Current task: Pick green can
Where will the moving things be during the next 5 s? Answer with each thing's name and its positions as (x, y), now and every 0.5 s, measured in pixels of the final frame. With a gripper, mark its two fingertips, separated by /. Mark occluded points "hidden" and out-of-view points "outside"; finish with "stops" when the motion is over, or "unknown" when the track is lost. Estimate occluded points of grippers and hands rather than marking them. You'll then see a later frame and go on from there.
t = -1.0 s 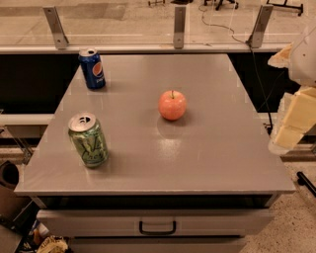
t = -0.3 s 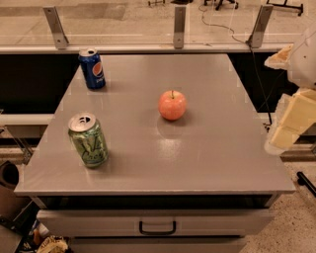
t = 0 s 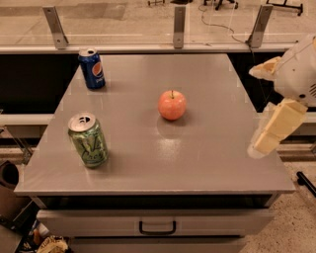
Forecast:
robot gripper: (253, 154)/(251, 72) (219, 158)/(222, 82) (182, 158)/(189, 83) (147, 157)/(155, 80) (118, 157)/(125, 85) (107, 157)/(115, 92) (101, 164)/(107, 98) (90, 157)/(95, 109) (85, 147)/(89, 118) (83, 147)/(87, 118) (82, 147)/(86, 118)

